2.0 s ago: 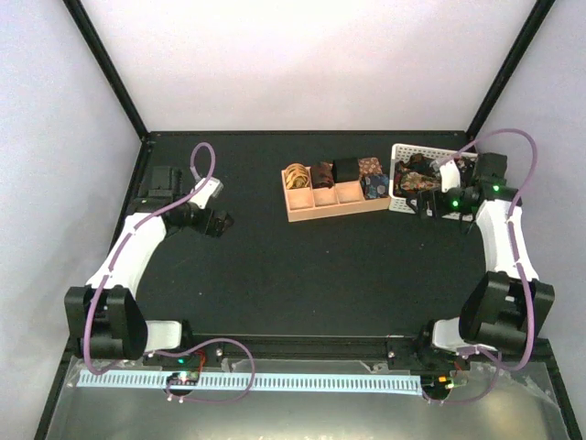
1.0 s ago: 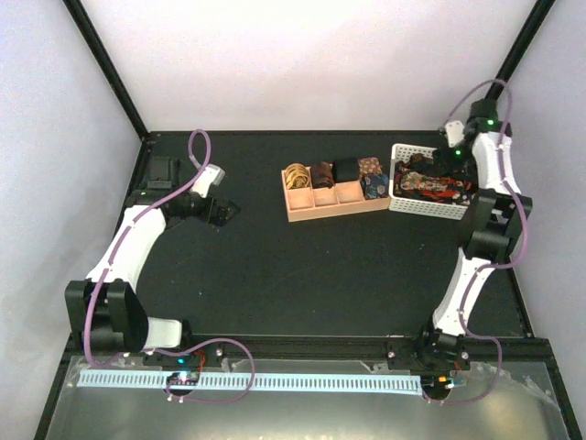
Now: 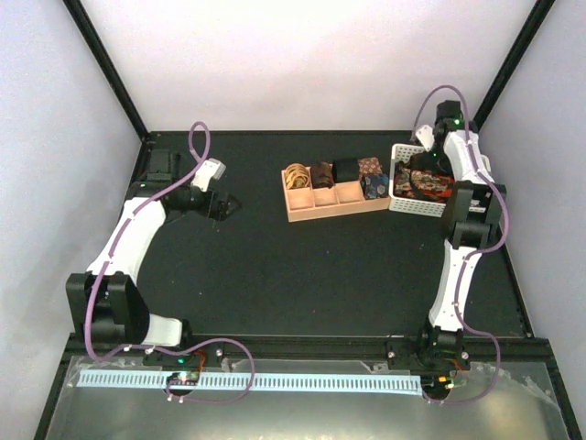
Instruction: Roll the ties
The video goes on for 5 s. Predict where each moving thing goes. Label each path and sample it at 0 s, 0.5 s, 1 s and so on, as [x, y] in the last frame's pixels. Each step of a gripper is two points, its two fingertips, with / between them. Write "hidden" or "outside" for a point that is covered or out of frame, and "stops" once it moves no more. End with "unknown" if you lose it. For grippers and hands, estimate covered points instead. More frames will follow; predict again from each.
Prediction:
black tie: [425, 169] [438, 143] [432, 112] [391, 164] [349, 218] [311, 266] [310, 263] [306, 251] [296, 217] [304, 209] [311, 202]
left gripper: [241, 203]/[239, 206] [239, 191]/[237, 195] [236, 183]/[234, 188] [257, 213]/[256, 218] [279, 244]/[277, 248] [299, 271]/[297, 275] [299, 262]/[297, 266] [302, 234]/[300, 237] [314, 164]/[312, 168] [316, 153]/[312, 162] [312, 144]/[307, 157]
right gripper: [424, 165]/[428, 168] [439, 112]/[442, 117] [438, 81]/[440, 88] [417, 125]/[419, 132] [396, 171]/[399, 177] [378, 211]/[380, 218] [382, 207]/[384, 212] [381, 197]/[382, 202] [363, 179]/[365, 188] [324, 184]/[326, 191] [296, 185]/[298, 189]

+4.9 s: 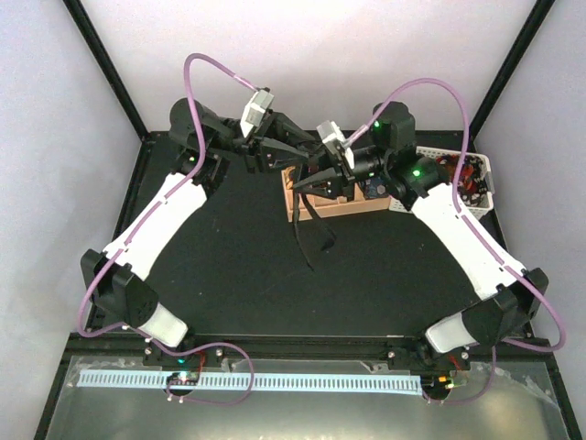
black tie: [308, 203] [333, 190] [332, 227] [328, 267] [328, 267] [328, 267] [328, 267] [314, 273] [316, 278] [316, 270] [316, 268]
left gripper: [317, 145]/[311, 158] [275, 138]/[274, 156] [249, 157]/[248, 170] [228, 184]/[226, 189] [237, 245]/[230, 258] [240, 250]/[231, 263] [243, 253]/[240, 260] [240, 262]/[238, 265] [238, 283]/[236, 286] [232, 256]/[225, 262] [239, 259]/[234, 269]
right gripper: [292, 187]/[294, 191] [324, 170]/[326, 175] [308, 203]/[314, 207] [293, 236]/[303, 236] [369, 263]/[380, 269] [375, 277]/[383, 284] [377, 277]/[381, 283] [376, 267]/[379, 272] [377, 261]/[382, 264] [382, 248]/[389, 255] [366, 263]/[374, 271]

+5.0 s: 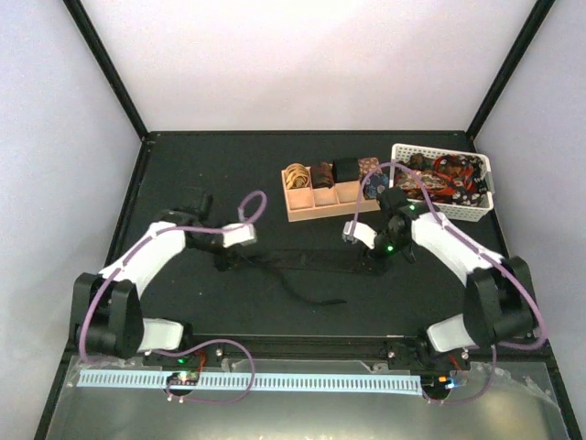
left gripper: [240, 259]/[234, 269] [297, 283]/[289, 292] [318, 304]/[314, 310] [309, 284]/[306, 288] [302, 267]/[297, 270] [294, 261]/[290, 264] [308, 255]/[306, 259] [307, 256]/[305, 259] [300, 256]/[298, 259] [281, 257]/[278, 261] [277, 256]/[275, 260]
right gripper: [364, 264]/[373, 272] [364, 247]/[370, 254] [363, 241]/[369, 247] [365, 238]/[371, 244] [312, 263]/[315, 267] [301, 259]/[304, 262] [317, 252]/[318, 256] [321, 248]/[322, 252] [321, 250]/[323, 253] [336, 249]/[339, 253] [345, 252]/[349, 255]

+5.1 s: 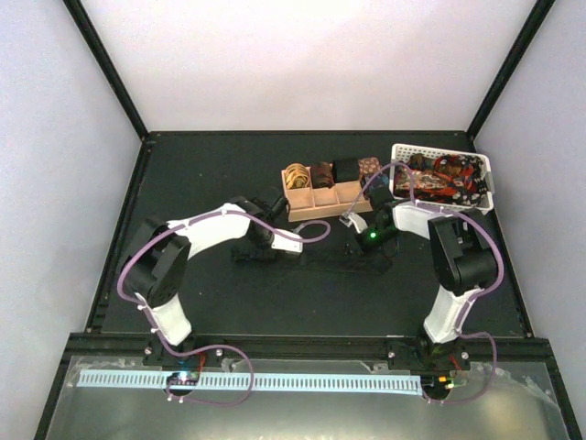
left gripper: [277, 256]/[275, 259] [283, 257]/[280, 260] [286, 257]/[283, 260] [288, 257]/[285, 260] [290, 257]/[288, 261] [295, 258]/[293, 262] [300, 259]/[297, 264] [301, 259]/[299, 264] [301, 259]/[299, 264] [299, 258]/[296, 263] [284, 245]/[276, 252]
right gripper: [346, 252]/[350, 256] [344, 252]/[348, 256] [344, 252]/[347, 255] [344, 251]/[348, 255] [342, 251]/[346, 255] [333, 253]/[337, 257] [325, 254]/[328, 258] [321, 254]/[325, 258] [321, 253]/[324, 258] [321, 252]/[325, 257] [336, 248]/[342, 252]

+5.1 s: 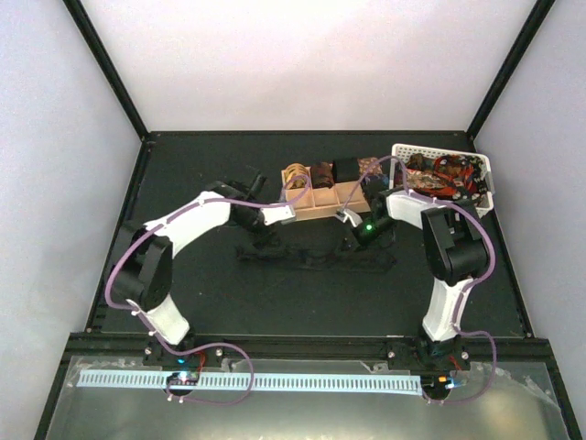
black tie: [322, 259] [322, 259] [321, 259] [321, 259] [325, 259] [341, 257] [345, 257] stops
left gripper: [279, 241]/[270, 249] [253, 251]/[247, 259] [246, 254]/[243, 259] [247, 251]/[243, 258] [249, 242]/[241, 252] [253, 220]/[239, 236] [260, 233]/[249, 247] [267, 246]/[259, 257] [271, 258]/[266, 267] [266, 266]/[261, 271] [266, 263]/[261, 269]
right gripper: [341, 247]/[347, 251] [359, 252]/[366, 256] [373, 249]/[380, 254] [380, 249]/[387, 255] [386, 258]/[392, 262] [402, 255]/[407, 258] [395, 233]/[399, 238] [387, 212]/[392, 218] [371, 201]/[376, 208] [324, 231]/[328, 236] [307, 247]/[312, 252]

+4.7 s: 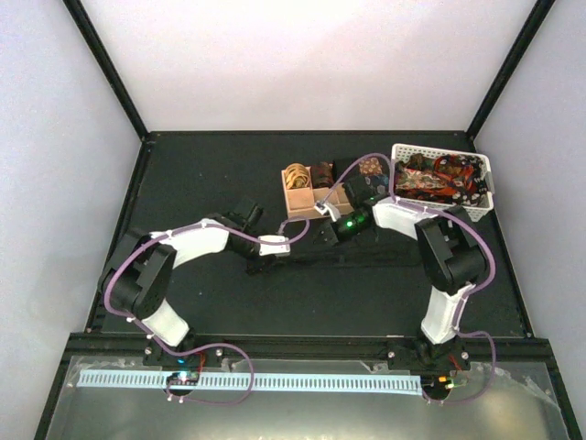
left gripper: [266, 265]/[261, 270] [266, 263]/[261, 268] [266, 261]/[262, 267] [278, 255]/[274, 261] [287, 251]/[283, 258] [293, 252]/[288, 258] [295, 248]/[291, 254] [294, 246]/[289, 252] [290, 245]/[283, 253] [288, 243]/[279, 253] [293, 246]/[283, 254]
right gripper: [312, 238]/[318, 244] [304, 251]/[310, 256] [298, 259]/[303, 264] [298, 259]/[302, 264] [299, 258]/[304, 263] [305, 255]/[309, 258] [302, 250]/[305, 255] [302, 247]/[304, 252] [304, 246]/[307, 250] [311, 245]/[314, 250] [317, 246]/[320, 252]

